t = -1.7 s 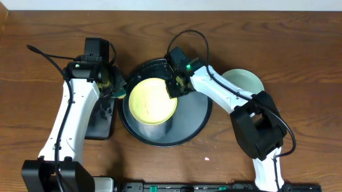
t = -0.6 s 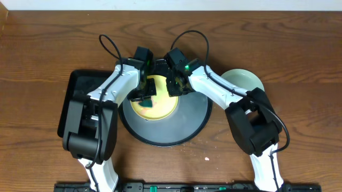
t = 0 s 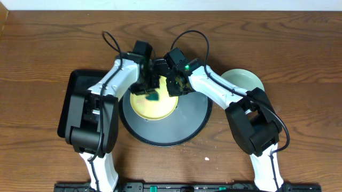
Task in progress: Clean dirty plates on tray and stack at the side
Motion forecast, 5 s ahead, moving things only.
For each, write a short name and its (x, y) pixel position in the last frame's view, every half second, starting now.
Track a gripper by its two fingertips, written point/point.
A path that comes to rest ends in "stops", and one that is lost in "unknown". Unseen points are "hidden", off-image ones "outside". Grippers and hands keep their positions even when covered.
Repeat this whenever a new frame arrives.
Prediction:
yellow plate: (154, 98) (155, 97) (155, 96) (155, 96) (158, 93) (166, 86) (173, 78) (182, 73) (191, 73) (201, 73) (225, 74)
green and yellow sponge: (152, 94) (158, 97) (153, 97) (146, 97) (148, 98) (130, 90) (111, 82) (100, 78) (100, 78) stops
robot's left gripper: (155, 89)/(156, 89) (151, 100)/(153, 100) (164, 85)/(165, 85) (143, 97)/(144, 97) (164, 89)/(165, 88) (124, 77)/(125, 76) (100, 69)/(101, 68) (100, 70)/(101, 69) stops
robot's right gripper: (176, 91)/(176, 91) (176, 91)/(176, 91) (177, 90)/(177, 90) (177, 90)/(177, 90) (177, 90)/(177, 90) (175, 90)/(175, 90) (184, 73)/(184, 73) (200, 63)/(200, 63) (198, 59)/(198, 59) (208, 60)/(208, 60) (253, 66)/(253, 66)

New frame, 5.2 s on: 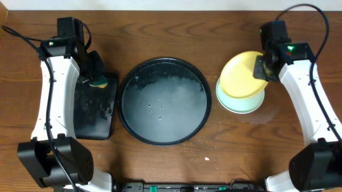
yellow plate: (244, 75) (240, 90) stops
green and yellow sponge: (98, 81) (90, 92) (96, 108) (95, 105) stops
robot's left gripper: (98, 73)/(99, 72) (91, 85)/(92, 84) (87, 102)/(103, 97) (75, 87)/(97, 81) (60, 82)/(85, 73) stops
robot's right gripper: (270, 73)/(270, 73) (256, 86)/(275, 89) (241, 67)/(266, 69) (241, 48)/(271, 49) (315, 9)/outside (341, 64)/outside (296, 55)/outside (275, 47)/(320, 43) (262, 93)/(297, 91) (250, 109)/(282, 106) (249, 110)/(280, 107)

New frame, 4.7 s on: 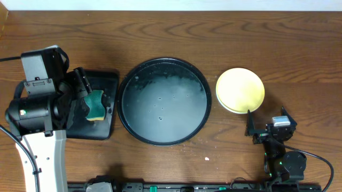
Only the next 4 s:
robot's left gripper: (60, 82)/(85, 74) (60, 82)/(85, 74) (59, 82)/(85, 74) (54, 82)/(85, 78) (82, 101)/(107, 100) (90, 111)/(114, 110) stops

